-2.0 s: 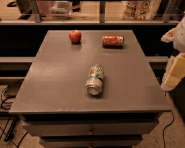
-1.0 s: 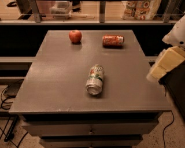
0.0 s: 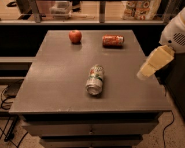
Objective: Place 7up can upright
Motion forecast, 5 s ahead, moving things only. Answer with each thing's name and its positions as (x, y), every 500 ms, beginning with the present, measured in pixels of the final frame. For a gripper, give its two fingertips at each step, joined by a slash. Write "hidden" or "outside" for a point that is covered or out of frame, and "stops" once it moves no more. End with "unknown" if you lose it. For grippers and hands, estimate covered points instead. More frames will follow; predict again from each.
white and green 7up can: (95, 79) (95, 79) (95, 79) (95, 79) (95, 79) (95, 79) (95, 79) (95, 81) (97, 80) (95, 75) (94, 71)
robot gripper with yellow fingers: (140, 77)/(161, 43) (117, 75)/(141, 43) (94, 70)/(122, 43) (93, 71)/(121, 45) (86, 73)/(117, 50) (79, 76)/(113, 58) (75, 80)/(109, 65) (81, 83)/(105, 73) (86, 80)/(103, 73) (84, 74)/(99, 66) (82, 68)/(94, 60)

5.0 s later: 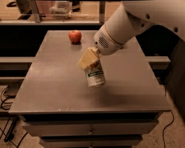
white and green 7up can: (94, 71) (92, 66) (91, 68) (90, 69) (88, 66) (87, 65) (86, 66) (84, 63) (82, 61) (82, 62) (83, 64)
robot gripper with yellow fingers: (82, 68)/(94, 60) (79, 63)/(91, 54) (78, 67)/(88, 54) (77, 70)/(85, 53) (75, 69)/(81, 51) (74, 68)/(78, 49) (73, 70)/(77, 51) (72, 67)/(75, 48) (72, 64)/(74, 46) (73, 66)/(74, 47) (74, 67)/(77, 49)

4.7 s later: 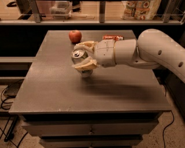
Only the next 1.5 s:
white and green 7up can: (82, 63) (83, 64) (86, 66) (88, 66)
robot gripper with yellow fingers: (73, 66)/(75, 48) (74, 67)/(78, 49) (76, 72)/(84, 48) (76, 77)/(90, 46)

